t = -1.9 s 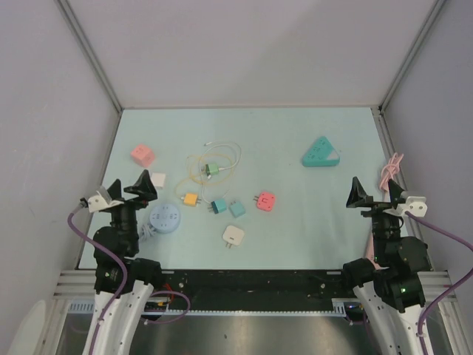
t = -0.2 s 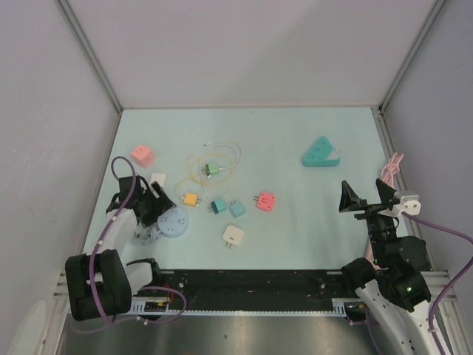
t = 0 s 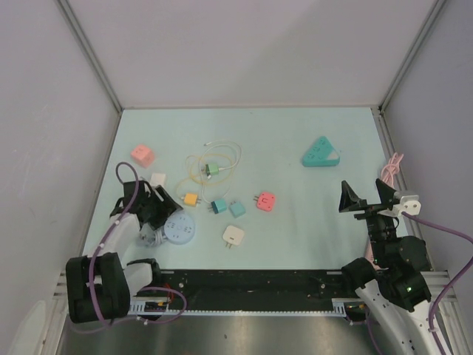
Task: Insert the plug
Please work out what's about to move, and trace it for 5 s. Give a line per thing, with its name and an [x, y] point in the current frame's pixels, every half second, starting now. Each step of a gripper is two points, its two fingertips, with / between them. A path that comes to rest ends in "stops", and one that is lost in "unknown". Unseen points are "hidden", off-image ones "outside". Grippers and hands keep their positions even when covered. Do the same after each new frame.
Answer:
round blue power strip: [180, 228] [184, 234] [186, 237] [189, 235] [203, 224] [211, 217] [215, 217] [227, 219] [230, 219] hidden hidden
teal charger with cable: [218, 206] [218, 206] [218, 206] [219, 205] [223, 201] [226, 199] stops
robot's left gripper: [169, 220]/[182, 208] [192, 218]/[204, 206] [171, 236]/[191, 219] [178, 243]/[195, 227] [210, 229]/[229, 217] [194, 207]/[216, 197] [186, 221]/[209, 216] [209, 227]/[231, 223] [217, 219]/[240, 227] [226, 232]/[242, 248] [230, 235]/[245, 253]
robot's right gripper: [344, 180]/[376, 178] [345, 180]/[377, 178] [345, 180]/[377, 178] [345, 180]/[377, 178] [342, 181]/[374, 178] [311, 178]/[338, 169] [283, 200]/[305, 194] [269, 217]/[291, 209] [277, 209]/[300, 203] [289, 200]/[312, 195] [289, 202]/[313, 197]

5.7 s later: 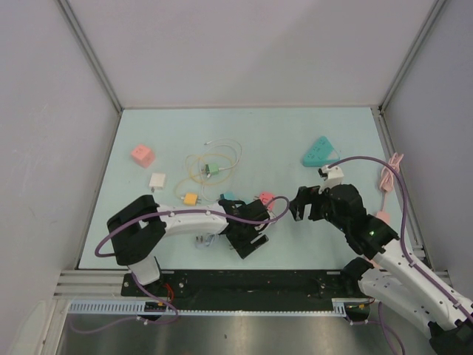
white square plug adapter: hidden hidden [255, 225] hidden hidden hidden [253, 214] [249, 212] [245, 210] stops
robot's left gripper: [234, 238]/[246, 255] [238, 239]/[248, 254] [240, 224]/[252, 238] [246, 214]/[259, 228] [247, 214]/[259, 229] [246, 215]/[259, 229] [225, 209]/[246, 221] [199, 216]/[219, 214] [210, 221]/[221, 218] [214, 223]/[223, 221] [216, 224]/[223, 221]
robot's right gripper: [289, 204]/[312, 199] [287, 205]/[310, 200] [289, 198]/[307, 199] [260, 213]/[274, 212] [252, 214]/[263, 213] [253, 215]/[255, 215] [254, 211]/[256, 211] [248, 209]/[251, 208] [240, 205]/[243, 204] stops

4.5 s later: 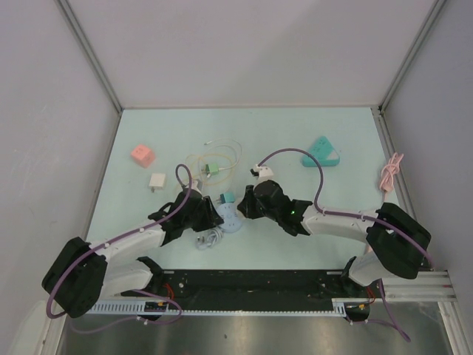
white square plug adapter: [243, 209] [243, 209] hidden hidden [243, 192] [245, 191] [244, 195] [246, 197] stops
robot's left gripper: [214, 223]/[223, 221] [216, 224]/[223, 221] [218, 222]/[224, 220] [219, 225]/[227, 222] [212, 199]/[227, 198] [227, 192]/[233, 204] [240, 187]/[239, 206] [244, 195]/[243, 203] [243, 199]/[244, 201] stops
robot's right gripper: [240, 206]/[243, 205] [240, 206]/[243, 206] [236, 207]/[239, 206] [239, 210]/[242, 209] [242, 189]/[245, 188] [245, 187]/[246, 186] [244, 191]/[245, 190] [247, 191]/[248, 190] [249, 192]/[250, 190] [247, 195]/[248, 192] [245, 196]/[247, 194]

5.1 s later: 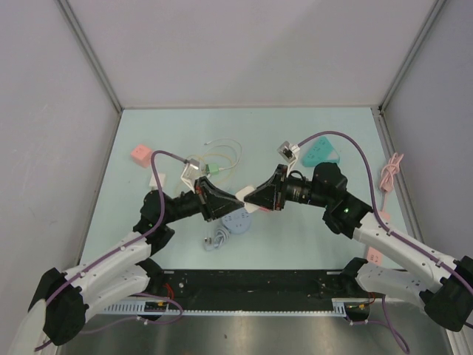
robot's left gripper: [243, 201]/[243, 203] [231, 190]/[240, 202] [211, 211]/[230, 209] [211, 224]/[228, 221] [214, 223]/[230, 221] [215, 223]/[231, 220] stops
robot's right gripper: [246, 196]/[247, 194] [246, 200]/[249, 198] [244, 201]/[247, 200] [245, 208]/[248, 207] [243, 208]/[247, 207] [244, 206]/[247, 205] [243, 207]/[246, 206] stops

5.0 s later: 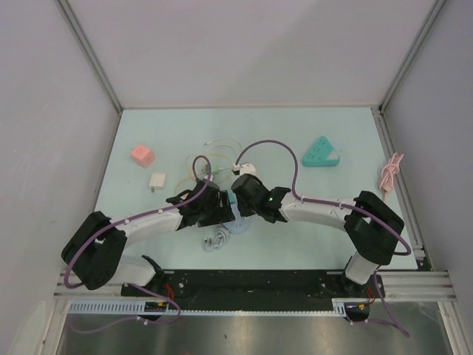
robot's left gripper: [215, 222]/[234, 218] [216, 222]/[234, 218] [220, 223]/[236, 219] [223, 223]/[235, 219] [223, 223]/[234, 219] [225, 224]/[235, 220] [223, 225]/[236, 219] [201, 212]/[222, 204] [183, 200]/[208, 196] [206, 188]/[229, 194] [217, 190]/[232, 200]
robot's right gripper: [240, 208]/[244, 207] [241, 209]/[244, 208] [241, 210]/[245, 209] [241, 211]/[244, 209] [243, 209]/[247, 208] [244, 212]/[247, 210] [243, 210]/[246, 209] [246, 225]/[264, 214] [267, 197]/[291, 189] [279, 205]/[302, 198] [276, 207]/[297, 199]

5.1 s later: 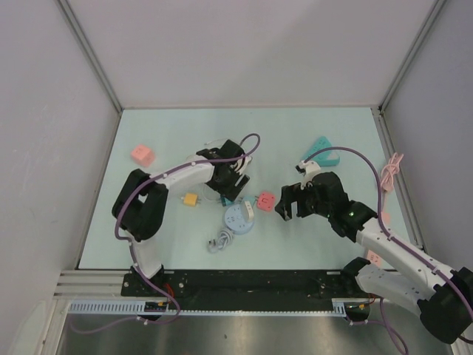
teal charger with cable: [227, 199] [225, 199] [235, 193] [244, 186] [253, 193] [255, 197] [256, 198] [250, 203] [242, 213] [236, 214] hidden
robot's left gripper: [217, 190]/[233, 201] [220, 196]/[230, 203] [221, 184]/[231, 190] [235, 180]/[244, 188] [251, 192]/[258, 203] [255, 194]/[262, 205] [248, 187]/[265, 208] [213, 203]/[236, 209] [204, 223]/[224, 219] [209, 228]/[224, 224] [211, 228]/[226, 224]
robot's right gripper: [276, 207]/[297, 199] [276, 207]/[297, 199] [275, 206]/[295, 199] [265, 199]/[282, 197] [255, 195]/[272, 193] [256, 195]/[266, 193] [256, 197]/[260, 197] [250, 199]/[255, 197] [241, 209]/[246, 207] [233, 211]/[239, 209] [231, 212]/[237, 209]

